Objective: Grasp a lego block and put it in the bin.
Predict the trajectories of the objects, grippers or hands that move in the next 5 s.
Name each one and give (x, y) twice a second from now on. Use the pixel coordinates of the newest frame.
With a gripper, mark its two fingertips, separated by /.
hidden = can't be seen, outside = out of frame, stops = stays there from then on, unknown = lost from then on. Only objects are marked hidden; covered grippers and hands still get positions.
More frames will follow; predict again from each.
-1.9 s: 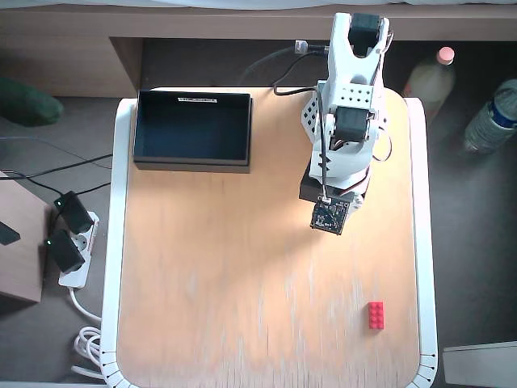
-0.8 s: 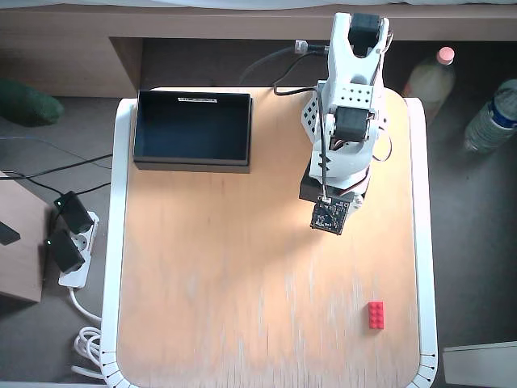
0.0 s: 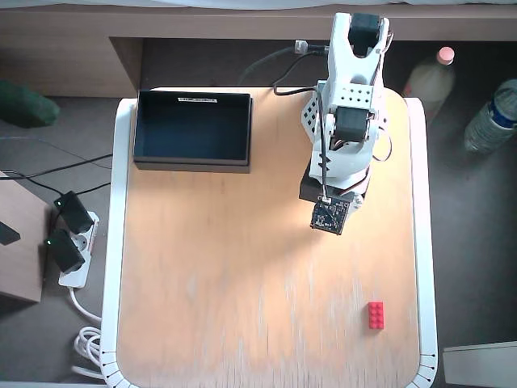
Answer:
white robot gripper: (326, 218)/(332, 220) (326, 218)/(332, 220) (326, 218)/(332, 220) (324, 226)/(331, 226) (322, 233)/(331, 233) (324, 246)/(333, 245) (329, 265)/(338, 266) (337, 281)/(352, 281) (347, 295)/(368, 296) (357, 309)/(384, 310) (363, 314)/(389, 314)

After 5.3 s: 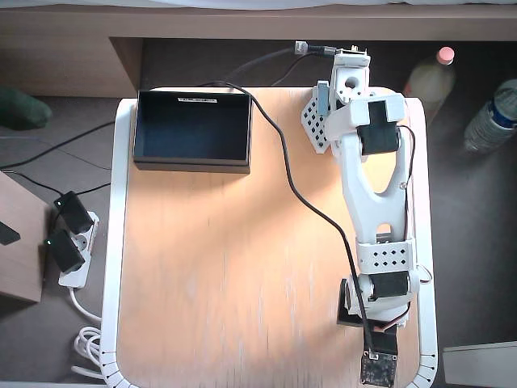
red lego block: hidden hidden hidden hidden (237, 226) (203, 157) (195, 133) (195, 125) (203, 132) (212, 143) (221, 154)
white robot gripper: (366, 315)/(391, 314) (368, 316)/(385, 315) (361, 315)/(377, 316) (324, 301)/(340, 304) (249, 240)/(262, 249) (201, 149)/(209, 165) (194, 125)/(200, 142) (195, 117)/(200, 134) (202, 138)/(209, 151) (212, 165)/(219, 175) (222, 193)/(230, 198)

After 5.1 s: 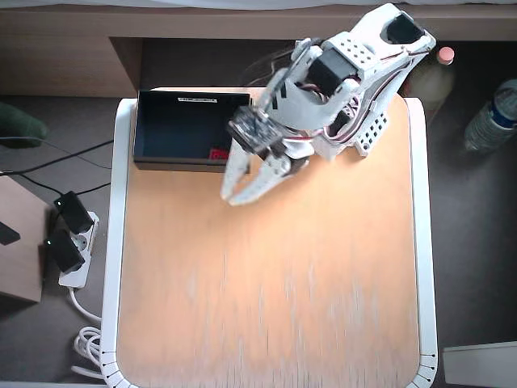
white robot gripper: (224, 198)/(232, 203) (277, 232)/(287, 235) (306, 248)/(316, 249) (318, 246)/(327, 246) (325, 239)/(333, 239) (327, 229)/(334, 230) (330, 220)/(336, 221) stops

